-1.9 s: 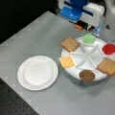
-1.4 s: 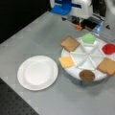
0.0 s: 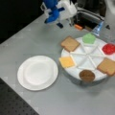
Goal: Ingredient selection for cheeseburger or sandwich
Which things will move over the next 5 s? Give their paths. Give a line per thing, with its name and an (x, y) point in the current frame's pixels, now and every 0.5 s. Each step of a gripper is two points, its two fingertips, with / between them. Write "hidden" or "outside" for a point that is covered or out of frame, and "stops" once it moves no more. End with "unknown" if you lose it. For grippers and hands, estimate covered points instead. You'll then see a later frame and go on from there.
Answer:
bread slice: (70, 44) (70, 44) (70, 44) (70, 44) (70, 44) (70, 44) (70, 44) (70, 44) (69, 42) (63, 35) (52, 29)
gripper: (63, 28)/(72, 26) (62, 37)/(70, 35) (59, 39)/(66, 35) (61, 42)/(68, 37) (62, 43)/(68, 38) (64, 44)/(70, 39) (64, 45)/(70, 40) (66, 44)/(69, 42) (68, 44)/(68, 43) (62, 38)/(63, 37) (47, 26)/(47, 25)

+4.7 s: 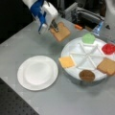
bread slice: (61, 32) (46, 27) (41, 37) (37, 48) (33, 58) (32, 65) (34, 67) (34, 69) (35, 72) stops
gripper: (57, 32)/(58, 31) (43, 28)/(43, 27) (38, 37)/(38, 36) (29, 52)/(30, 52) (27, 63)/(28, 63) (29, 65)/(30, 65) (31, 68)/(32, 68) (31, 68)/(32, 68) (32, 72)/(33, 72) stops

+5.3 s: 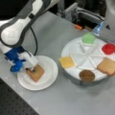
bread slice: (35, 73) (35, 73) (33, 73) (33, 73) (33, 73) stops
gripper: (33, 73)/(34, 72) (32, 73)/(36, 72) (29, 71)/(36, 71) (27, 67)/(34, 67) (28, 70)/(35, 73) (25, 64)/(33, 67) (21, 54)/(30, 58) (26, 42)/(35, 49) (45, 39)/(56, 49) (60, 38)/(73, 47) (69, 42)/(82, 51)

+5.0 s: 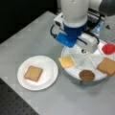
brown burger patty: (87, 76) (87, 76) (87, 76) (87, 76) (87, 76) (87, 76) (87, 76) (87, 76) (89, 76) (90, 76) (90, 76)
gripper: (69, 42)/(82, 51) (74, 48)/(88, 56) (76, 48)/(90, 56) (78, 49)/(91, 57) (80, 50)/(93, 58) (80, 51)/(93, 59) (79, 51)/(93, 59) (79, 51)/(93, 59) (81, 49)/(94, 57) stops

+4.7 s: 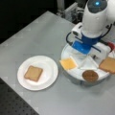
bread slice: (109, 65) (109, 65) (109, 65) (110, 64) (111, 61) (111, 57) (109, 53) (108, 49) (107, 47) stops
yellow cheese slice: (68, 64) (68, 64) (68, 64) (68, 64) (71, 67) (75, 70) (81, 72) (87, 75) (90, 75) stops
brown burger patty: (90, 76) (90, 76) (90, 76) (91, 76) (95, 75) (101, 73) (105, 69) (109, 65) (111, 64) stops
gripper: (81, 49)/(94, 57) (81, 50)/(94, 58) (82, 53)/(96, 59) (83, 54)/(98, 59) (82, 54)/(97, 57) (80, 56)/(95, 55) (79, 60)/(92, 55) (79, 60)/(92, 55) (77, 56)/(91, 52) (75, 51)/(91, 49) (73, 46)/(90, 49)

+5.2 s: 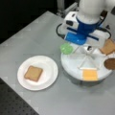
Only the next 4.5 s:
gripper: (72, 43)/(87, 49) (60, 36)/(72, 44) (50, 34)/(62, 40) (55, 38)/(66, 41) (57, 41)/(66, 42) (56, 45)/(64, 43) (57, 47)/(65, 45) (59, 47)/(66, 46) (60, 48)/(67, 46) (61, 48)/(68, 46)

